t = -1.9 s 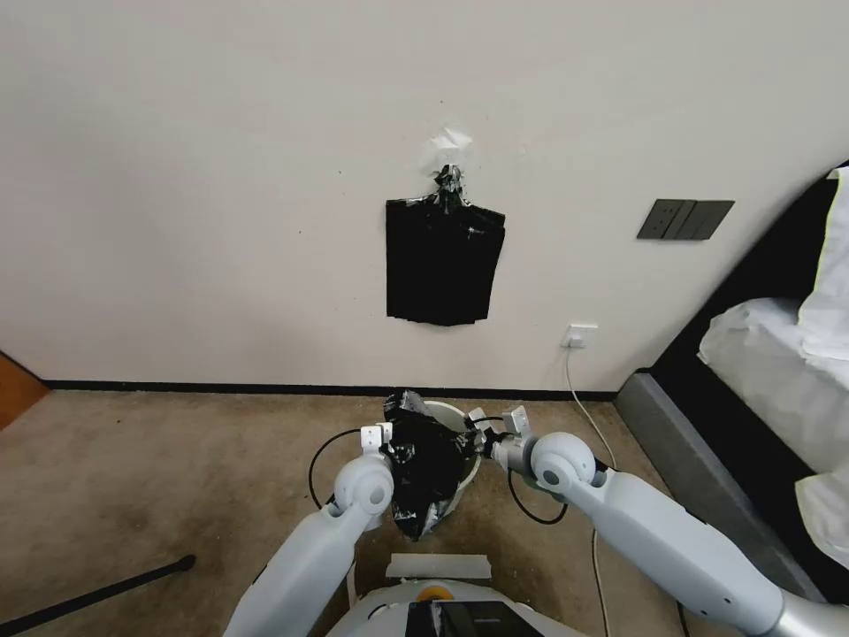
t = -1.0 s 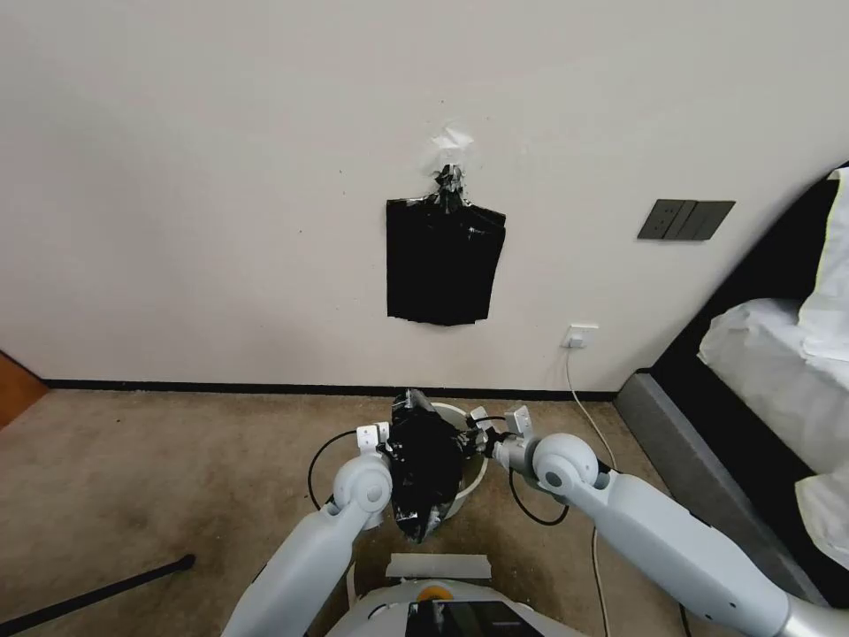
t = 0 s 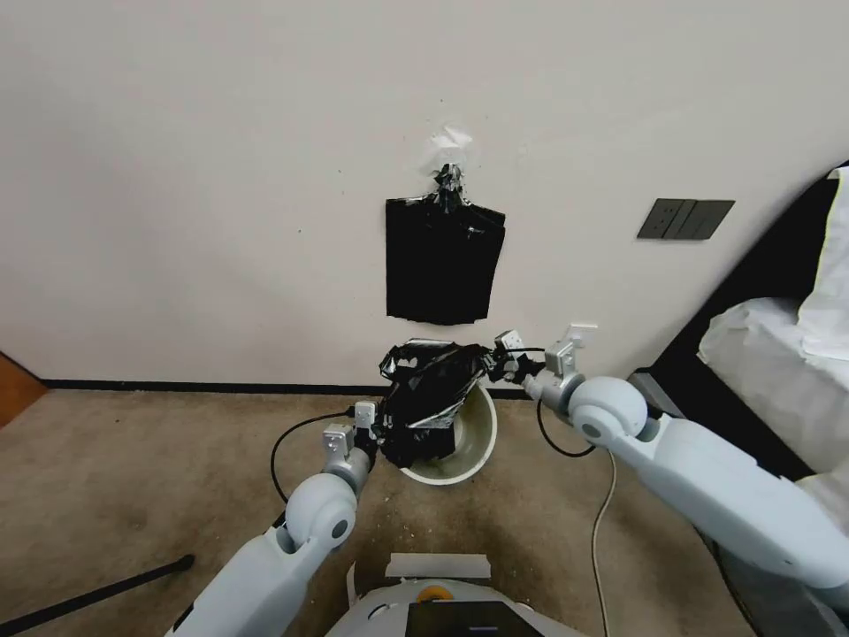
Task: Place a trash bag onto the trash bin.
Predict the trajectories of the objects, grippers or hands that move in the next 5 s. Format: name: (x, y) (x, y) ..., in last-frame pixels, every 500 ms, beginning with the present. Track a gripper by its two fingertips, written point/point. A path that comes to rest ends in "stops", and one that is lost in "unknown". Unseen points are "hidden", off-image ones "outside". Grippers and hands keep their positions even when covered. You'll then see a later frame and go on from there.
black trash bag: (427, 399) (438, 389) (434, 385) (421, 391) (415, 395) (415, 397) (421, 402) (428, 409) (430, 412) (427, 420) (427, 429)
white trash bin: (439, 429) (445, 421) (435, 406) (419, 409) (413, 411) (412, 412) (417, 419) (423, 426) stops
robot's left gripper: (393, 405)/(394, 405) (397, 387)/(397, 387) (386, 380)/(387, 379) (376, 391)/(377, 391) (366, 397)/(366, 396) (363, 398)/(364, 398) (373, 405)/(374, 405) (378, 410)/(379, 410) (378, 410)/(378, 410) (370, 409)/(371, 408) (375, 422)/(376, 422)
robot's right gripper: (470, 347)/(470, 348) (499, 364)/(499, 364) (480, 401)/(480, 401) (477, 404)/(473, 407) (508, 399)/(484, 414) (509, 409)/(471, 448) (479, 421)/(449, 472) (458, 434)/(444, 463) (446, 452)/(445, 453) (428, 485)/(428, 485) (446, 499)/(446, 499)

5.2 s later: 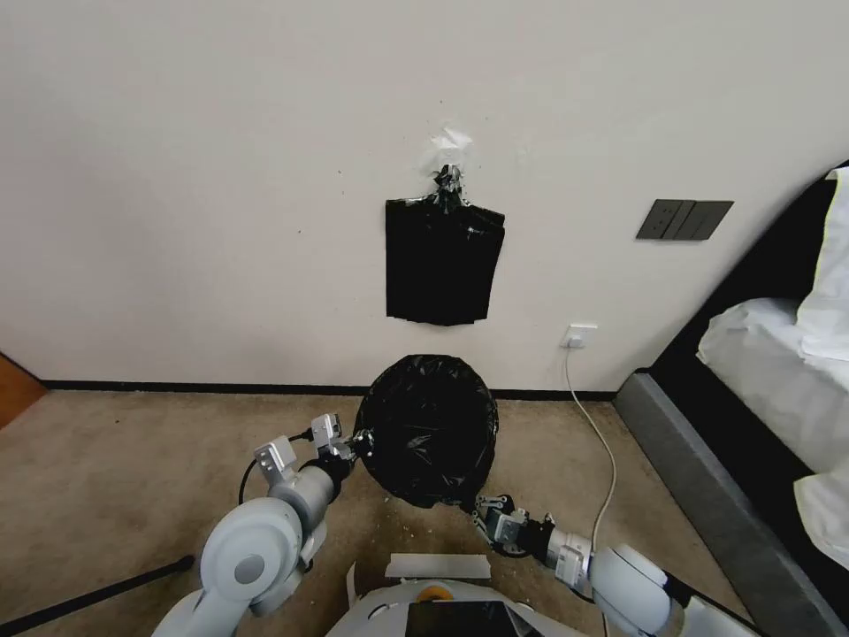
black trash bag: (428, 430) (417, 422) (422, 425) (432, 433) (441, 441) (446, 445) (449, 446) stops
white trash bin: (428, 427) (417, 421) (422, 425) (432, 434) (441, 443) (446, 448) (449, 449) stops
robot's left gripper: (376, 426)/(377, 425) (368, 419)/(368, 419) (361, 412)/(362, 411) (383, 416)/(384, 416) (396, 424)/(396, 424) (398, 424)/(398, 424) stops
robot's right gripper: (450, 495)/(450, 496) (462, 488)/(451, 515) (475, 450)/(444, 493) (465, 436)/(451, 444) (429, 434)/(429, 434) (432, 426)/(432, 426) (435, 429)/(435, 429) (434, 431)/(434, 431) stops

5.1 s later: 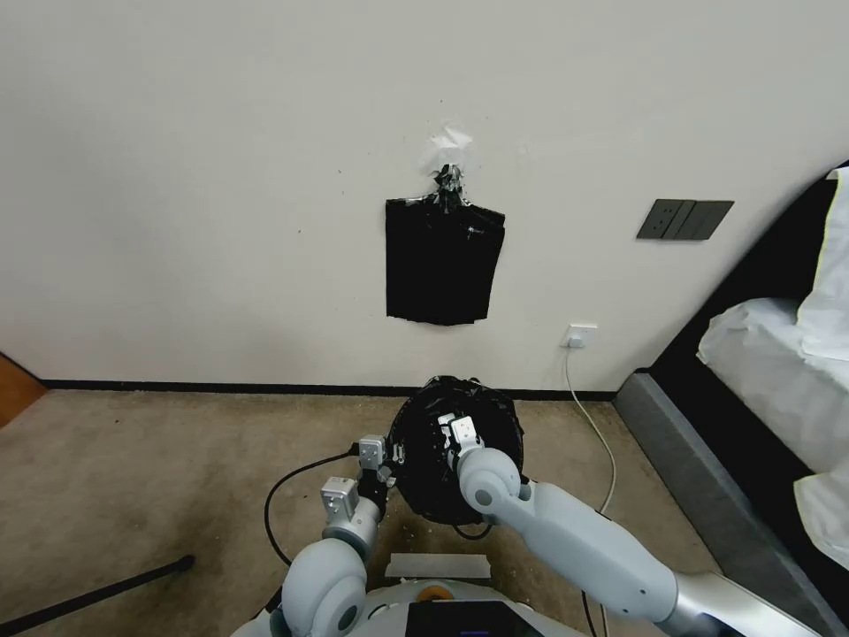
black trash bag: (455, 450) (456, 451) (459, 453) (463, 455) (456, 454) (446, 454) (436, 461) (431, 467) stops
white trash bin: (455, 453) (456, 454) (458, 455) (460, 458) (454, 455) (444, 455) (434, 463) (429, 469) stops
robot's left gripper: (402, 429)/(403, 429) (404, 429)/(404, 429) (405, 431)/(405, 431) (407, 432)/(408, 432) (404, 432)/(404, 432) (399, 442)/(399, 442) (390, 457)/(390, 457) (383, 463)/(384, 463) (372, 465)/(390, 458) (322, 424)/(364, 419) (273, 450)/(326, 448)
robot's right gripper: (438, 435)/(438, 435) (440, 436)/(440, 436) (441, 438)/(441, 438) (442, 441)/(442, 441) (442, 438)/(439, 439) (451, 441)/(426, 451) (475, 449)/(436, 465) (477, 449)/(437, 464) (481, 450)/(440, 463) (529, 421)/(486, 425) (570, 433)/(518, 434)

